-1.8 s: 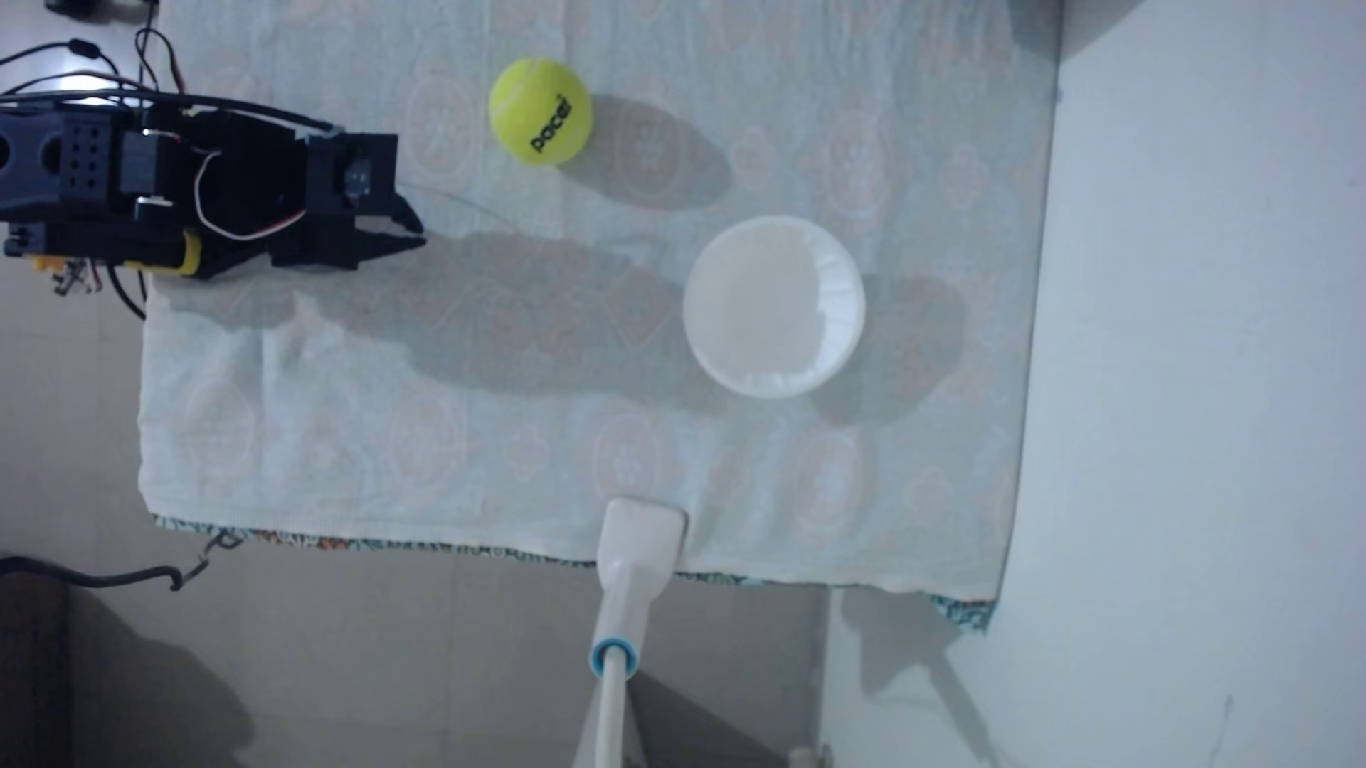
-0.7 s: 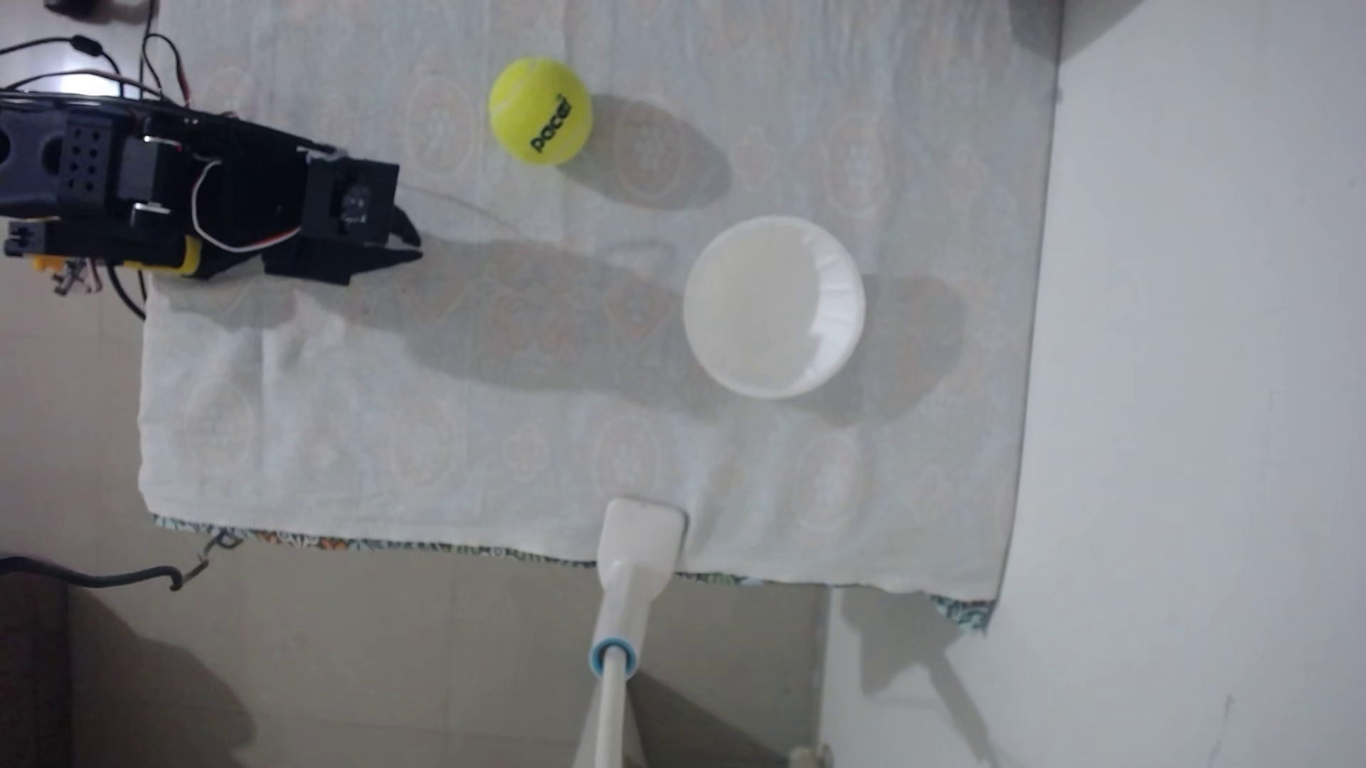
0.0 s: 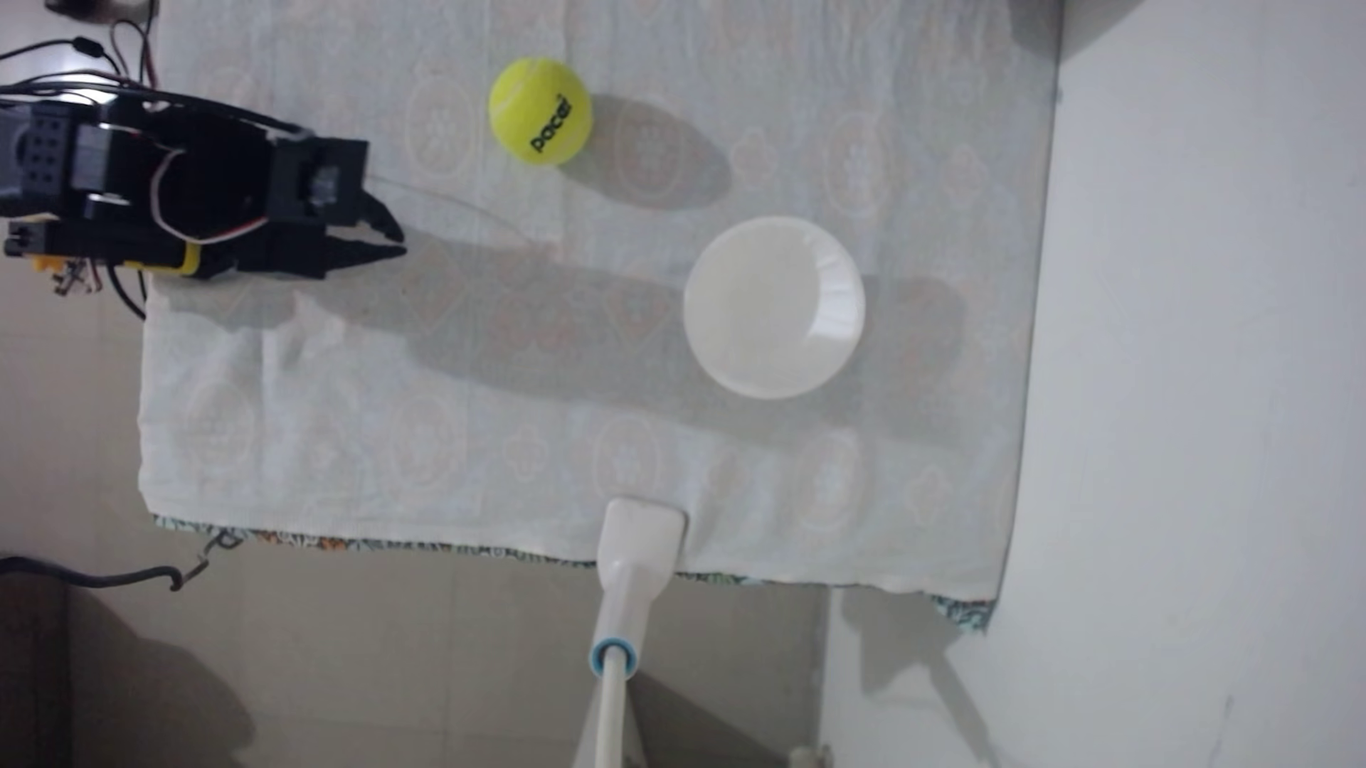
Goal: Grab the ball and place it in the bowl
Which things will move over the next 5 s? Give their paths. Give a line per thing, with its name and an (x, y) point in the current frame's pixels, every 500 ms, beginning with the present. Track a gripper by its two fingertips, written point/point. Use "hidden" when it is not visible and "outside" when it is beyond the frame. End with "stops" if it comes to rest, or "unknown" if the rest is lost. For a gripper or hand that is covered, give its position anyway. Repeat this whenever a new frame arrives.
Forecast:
black robot gripper: (401, 239)/(406, 250) (369, 239)/(373, 250) (359, 211)/(365, 223) (365, 157)/(370, 186) (383, 80)/(391, 158) (412, 14)/(422, 152) (444, 8)/(443, 154) (476, 1)/(463, 155) (509, 8)/(493, 164) (532, 22)/(513, 168) (543, 36)/(523, 169)

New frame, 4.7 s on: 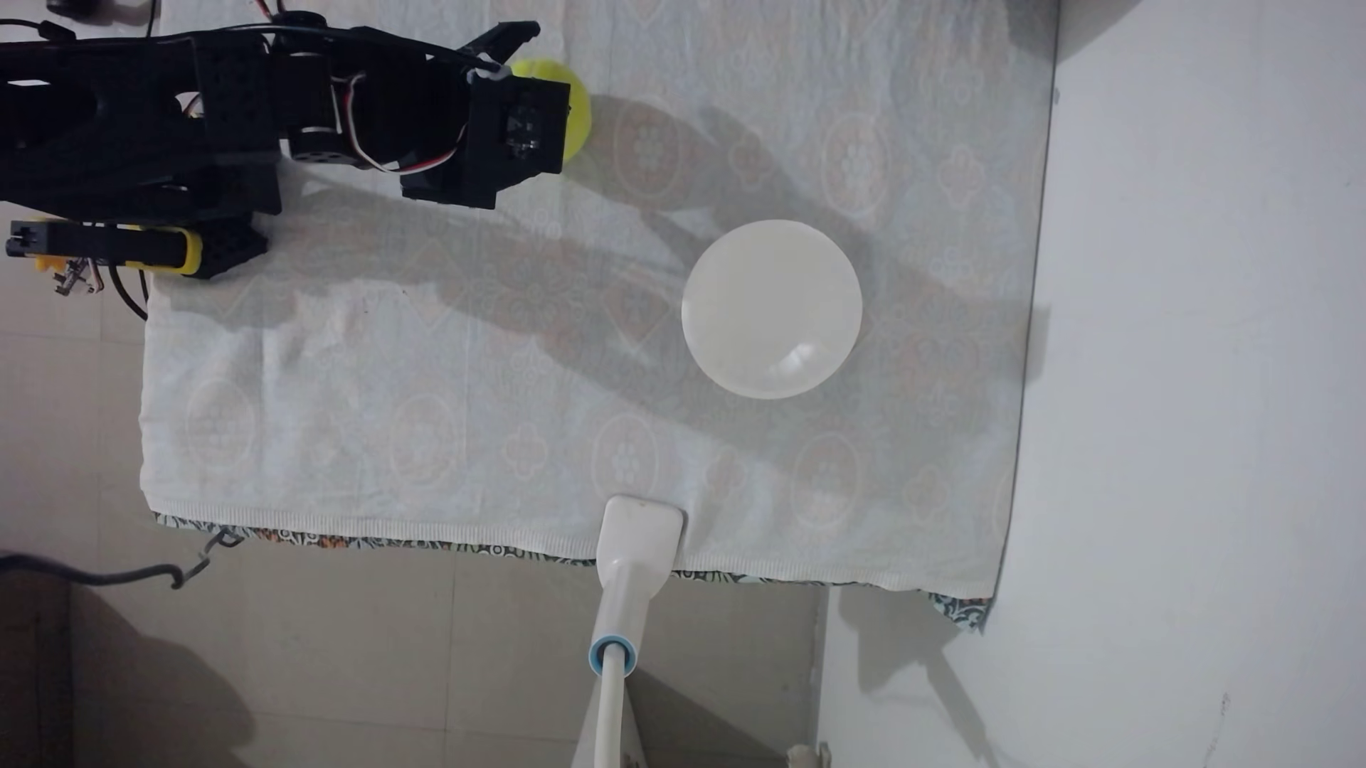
yellow tennis ball: (540, 111) (541, 114) (542, 117) (535, 117) (507, 128) (511, 175) (514, 205) (564, 230) (647, 275) (717, 275) (764, 288)
black robot gripper: (540, 28)/(519, 168) (546, 41)/(526, 169) (552, 55)/(534, 170) (546, 58)/(534, 171) (521, 67)/(526, 184) (525, 109)/(528, 236) (534, 134)/(531, 272) (587, 156)/(579, 302) (672, 203)/(657, 348) (736, 203)/(726, 343) (783, 216)/(775, 354)

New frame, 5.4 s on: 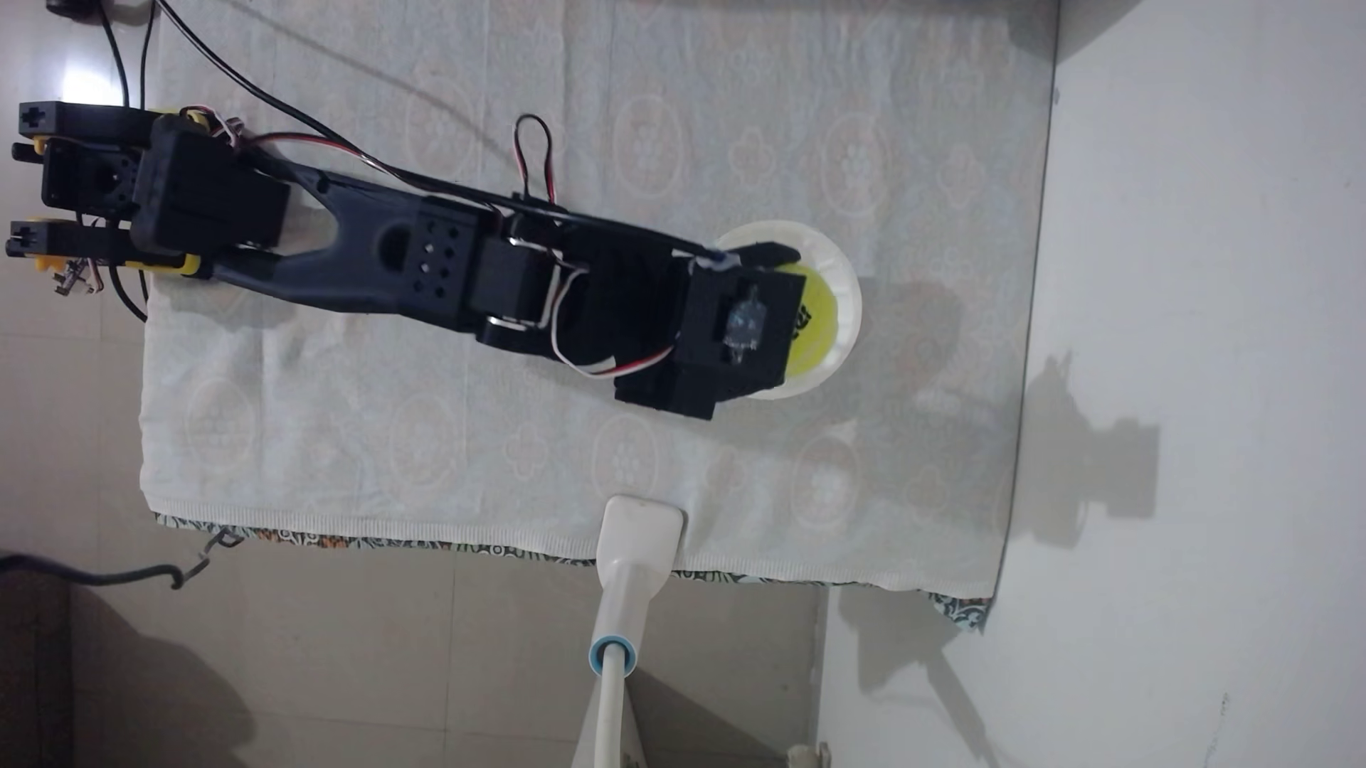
black robot gripper: (800, 256)/(775, 384) (800, 258)/(777, 380) (781, 256)/(760, 373) (777, 222)/(758, 373) (758, 188)/(753, 369) (713, 198)/(706, 369) (626, 224)/(607, 352) (540, 183)/(531, 263) (488, 191)/(482, 249) (450, 207)/(448, 245) (425, 237)/(429, 250)

